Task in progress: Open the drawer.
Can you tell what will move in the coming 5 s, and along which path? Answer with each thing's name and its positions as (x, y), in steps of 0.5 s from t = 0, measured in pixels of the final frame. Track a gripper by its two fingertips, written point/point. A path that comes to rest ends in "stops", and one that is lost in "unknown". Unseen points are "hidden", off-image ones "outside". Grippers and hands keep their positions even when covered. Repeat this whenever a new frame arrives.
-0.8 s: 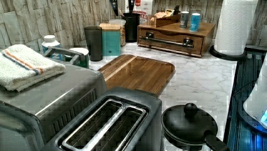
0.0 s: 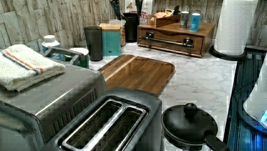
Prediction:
black robot gripper: (120, 19)/(139, 15) (127, 28)/(141, 21) (142, 34)/(154, 26) (150, 31)/(162, 23) (151, 33)/(162, 25) (152, 37)/(161, 29) (152, 41)/(161, 32) (154, 45)/(162, 36) (157, 53)/(164, 43) (157, 56)/(164, 46) (155, 56)/(163, 46)

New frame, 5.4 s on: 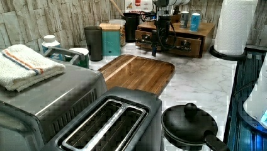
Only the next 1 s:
wooden drawer with black handle: (173, 38) (166, 43) (163, 46)
black robot gripper: (154, 56)/(162, 47) (146, 63)/(155, 52) (141, 67)/(151, 56)

